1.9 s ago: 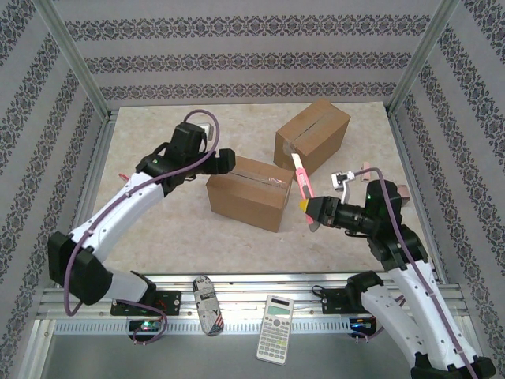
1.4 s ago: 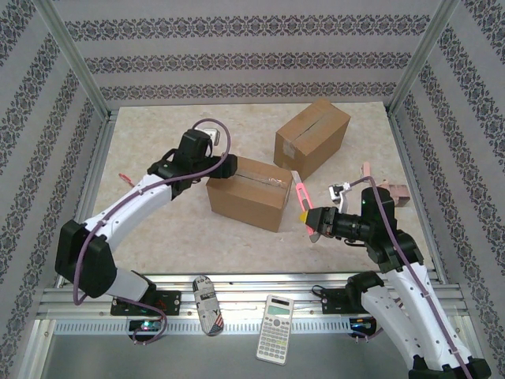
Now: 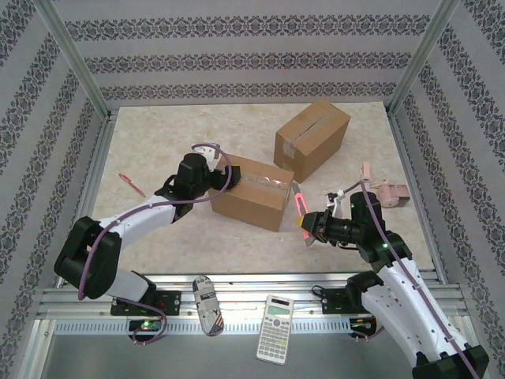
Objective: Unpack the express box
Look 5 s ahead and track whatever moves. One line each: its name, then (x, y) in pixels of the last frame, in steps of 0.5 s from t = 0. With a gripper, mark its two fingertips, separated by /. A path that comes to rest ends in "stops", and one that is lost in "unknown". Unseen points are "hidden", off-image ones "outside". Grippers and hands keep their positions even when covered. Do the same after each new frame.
pink utility knife: (303, 215) (302, 213) (301, 213) (300, 212) (299, 213) (297, 215) (296, 218) (294, 220) (293, 222) (290, 226) (287, 230)
robot's right gripper: (297, 223)/(299, 225) (296, 222)/(298, 224) (295, 221)/(296, 223) (293, 221)/(295, 223) (291, 222)/(293, 224) (289, 225)/(291, 227) (287, 228)/(289, 230) (285, 230)/(287, 232) (282, 234)/(284, 236) (279, 238)/(281, 240) (276, 243)/(278, 245)

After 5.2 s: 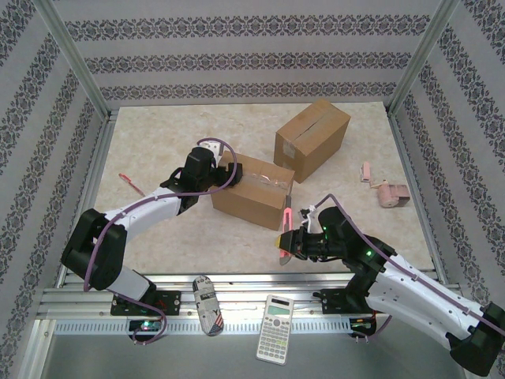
taped cardboard box: (252, 189) (252, 189) (252, 189) (252, 189) (248, 190) (243, 191) (233, 192) stops
pink utility knife: (286, 231) (285, 235) (307, 231) (305, 221) (291, 201) (283, 177) (260, 149) (239, 137) (245, 133) (282, 164) (283, 175)
robot's left gripper: (215, 165)/(238, 168) (215, 165)/(237, 168) (213, 162)/(238, 165) (206, 109)/(234, 112) (203, 132)/(227, 134) (190, 162)/(215, 165) (175, 196)/(200, 194) (190, 214)/(215, 212) (197, 213)/(224, 211) (198, 205)/(223, 205) (219, 175)/(242, 177)
robot's right gripper: (275, 245)/(277, 246) (274, 250)/(277, 251) (300, 247)/(303, 248) (297, 240)/(301, 240) (277, 223)/(281, 224) (279, 195)/(283, 195) (253, 168)/(257, 168) (237, 152)/(241, 151) (241, 150)/(244, 149) (279, 173)/(282, 172) (284, 218)/(285, 218)

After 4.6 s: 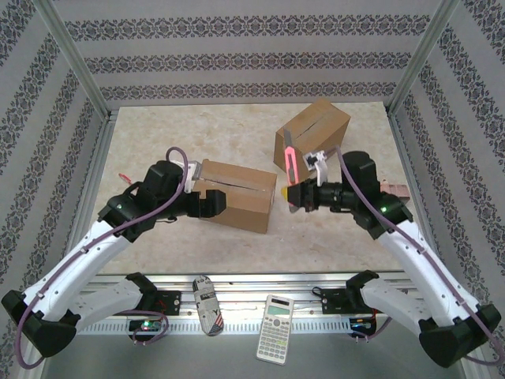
pink utility knife: (291, 172) (280, 176) (270, 179) (261, 180) (258, 172) (255, 171) (253, 169) (251, 167) (250, 166) (262, 175) (281, 192)
robot's left gripper: (200, 199)/(225, 201) (233, 174)/(253, 177) (259, 168)/(267, 174) (263, 163)/(267, 168) (263, 161)/(265, 163) (264, 162)/(264, 162) (255, 157)/(256, 157) (253, 155)/(253, 155) (252, 155)/(252, 155) (242, 157)/(248, 156) (193, 152)/(220, 151)
robot's right gripper: (282, 191)/(284, 190) (283, 219)/(284, 219) (264, 210)/(264, 210) (253, 198)/(253, 198) (249, 192)/(250, 191) (251, 193)/(251, 192) (251, 185)/(252, 184) (248, 180)/(248, 180) (248, 178)/(248, 178) (255, 175)/(255, 176) (289, 198)/(290, 199)

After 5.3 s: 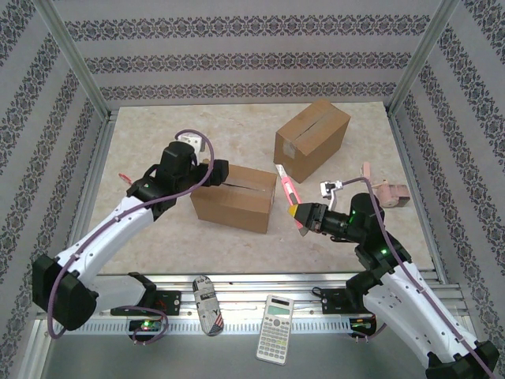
pink utility knife: (292, 201) (292, 204) (293, 205) (292, 209) (292, 213) (291, 216) stops
robot's left gripper: (194, 161)/(223, 164) (194, 161)/(220, 164) (199, 169)/(223, 172) stops
robot's right gripper: (289, 210)/(290, 211) (288, 213)/(290, 214) (289, 215)/(291, 216) (290, 222)/(292, 223) (287, 224)/(289, 225) (286, 226)/(288, 227) (288, 223)/(290, 224) (286, 223)/(288, 225) stops

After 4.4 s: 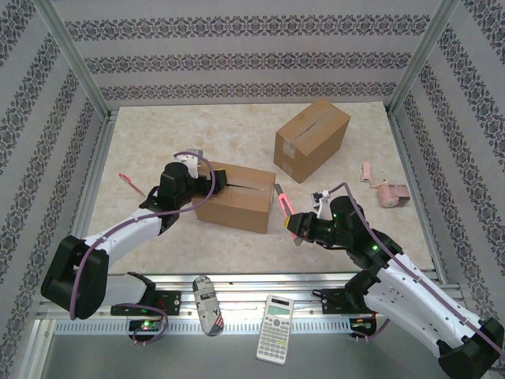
pink utility knife: (288, 215) (288, 216) (287, 218) (287, 218) (287, 218) (286, 220) (284, 223) (282, 227) (285, 231) (303, 230) (313, 222)
robot's left gripper: (200, 169)/(223, 172) (201, 169)/(223, 171) (200, 169)/(222, 170) (199, 168)/(222, 168) (198, 170)/(221, 167) (198, 170)/(221, 167) (197, 170)/(221, 167) (198, 170)/(221, 167) (198, 170)/(221, 167) (197, 167)/(221, 165) (194, 150)/(224, 151)
robot's right gripper: (284, 223)/(286, 225) (283, 224)/(285, 225) (282, 227)/(284, 229) (282, 226)/(284, 227) (282, 226)/(284, 227) (280, 229)/(282, 230) (275, 233)/(277, 234) (273, 238)/(275, 240) (273, 243)/(275, 244) (300, 240)/(302, 241) (303, 233)/(306, 235)

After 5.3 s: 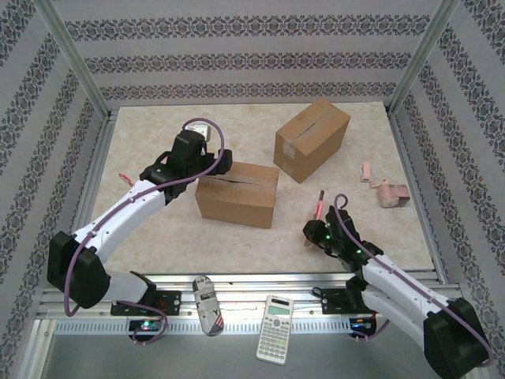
taped cardboard box: (237, 193) (237, 193) (237, 193) (236, 194) (233, 202) (233, 207) (231, 205) (230, 204) (231, 203) stops
robot's left gripper: (197, 153)/(226, 155) (200, 157)/(228, 160) (209, 132)/(237, 135) (203, 140)/(229, 145) (179, 171)/(206, 176) (168, 190)/(195, 191) (162, 192)/(191, 191) (182, 195)/(210, 189) (192, 187)/(217, 178) (196, 190)/(217, 181) (198, 190)/(218, 181)
robot's right gripper: (306, 227)/(308, 229) (305, 231)/(308, 233) (306, 228)/(318, 240) (276, 227)/(300, 236) (265, 198)/(290, 205) (255, 171)/(279, 177) (254, 166)/(280, 170) (257, 163)/(284, 164) (249, 177)/(275, 176) (244, 186)/(270, 182) (231, 193)/(259, 184)

